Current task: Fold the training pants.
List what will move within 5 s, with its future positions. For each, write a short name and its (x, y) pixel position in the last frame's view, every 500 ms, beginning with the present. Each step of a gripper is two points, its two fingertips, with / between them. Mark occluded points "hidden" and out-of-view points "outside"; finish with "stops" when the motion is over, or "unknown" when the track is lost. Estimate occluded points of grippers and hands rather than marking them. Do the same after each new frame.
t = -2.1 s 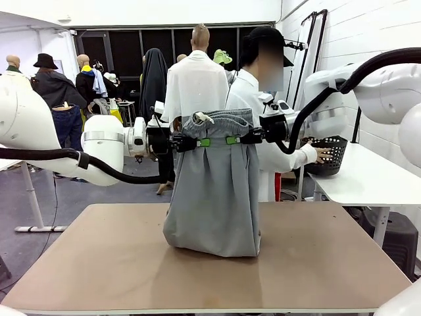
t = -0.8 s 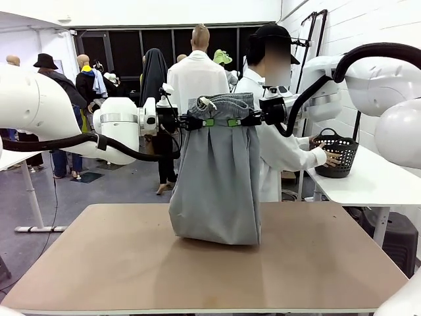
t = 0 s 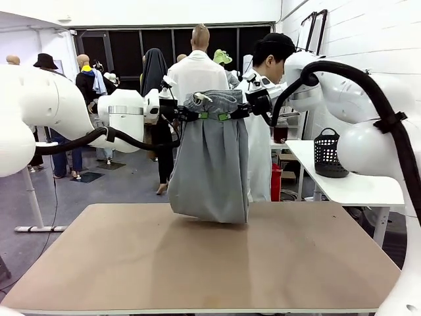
grey training pants: (210, 159) (207, 166) (205, 170) (204, 175) (203, 181) (202, 186) (201, 194) (201, 204) (200, 214) (198, 224) (198, 226)
robot's left gripper: (208, 115)/(207, 114) (201, 121)/(201, 121) (200, 129)/(200, 129) (197, 139)/(197, 139) (196, 156)/(196, 156) (196, 157)/(196, 158) (197, 165)/(197, 165) (196, 181)/(196, 181) (196, 196)/(196, 197) (188, 212)/(188, 213) (189, 212)/(189, 213)
robot's right gripper: (219, 118)/(220, 118) (217, 123)/(217, 123) (216, 128)/(217, 128) (214, 137)/(215, 136) (214, 154)/(215, 153) (213, 155)/(214, 154) (213, 161)/(214, 160) (215, 177)/(216, 176) (216, 193)/(217, 192) (208, 208)/(209, 207) (207, 209)/(208, 208)

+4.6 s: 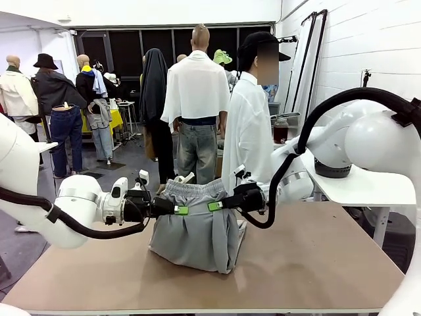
grey training pants: (198, 226) (198, 226) (198, 226) (198, 226) (199, 225) (203, 228) (203, 236) (203, 245) (201, 242) stops
robot's left gripper: (188, 212)/(188, 213) (189, 212)/(189, 213) (189, 212)/(189, 213) (189, 212)/(189, 213) (194, 213)/(194, 214) (198, 213)/(198, 214) (199, 225)/(199, 226) (198, 233)/(197, 234) (192, 227)/(191, 228) (192, 224)/(192, 225) (199, 221)/(199, 222)
robot's right gripper: (207, 208)/(209, 207) (207, 209)/(208, 208) (207, 209)/(208, 208) (207, 208)/(208, 208) (213, 205)/(214, 204) (217, 205)/(219, 204) (218, 224)/(219, 223) (216, 232)/(217, 231) (210, 221)/(210, 221) (209, 219)/(210, 219) (213, 215)/(214, 215)

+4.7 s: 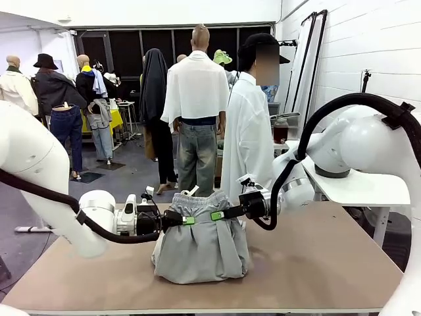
robot's left gripper: (194, 222)/(194, 223) (201, 220)/(201, 221) (202, 220)/(201, 220) (202, 220)/(201, 220) (201, 215)/(200, 216) (200, 216)/(199, 217) (201, 220)/(201, 221) (199, 224)/(198, 225) (198, 224)/(197, 226) (198, 227)/(198, 228) (197, 226)/(195, 230)
robot's right gripper: (211, 217)/(211, 217) (214, 215)/(215, 214) (214, 215)/(215, 214) (214, 215)/(215, 214) (213, 212)/(214, 212) (211, 213)/(212, 213) (212, 217)/(212, 216) (211, 219)/(211, 219) (212, 223)/(212, 222) stops

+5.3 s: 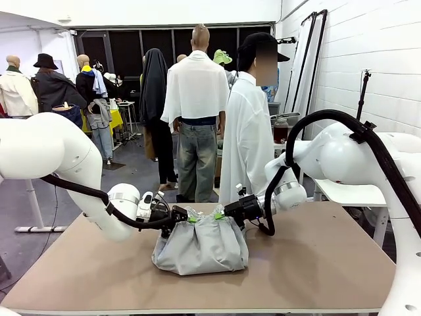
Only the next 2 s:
robot's left gripper: (196, 222)/(191, 231) (190, 214)/(181, 229) (177, 209)/(168, 224) (166, 200)/(156, 214) (166, 200)/(156, 215)
robot's right gripper: (217, 227)/(214, 218) (229, 230)/(223, 218) (244, 225)/(235, 215) (255, 210)/(245, 203) (254, 212)/(244, 205)

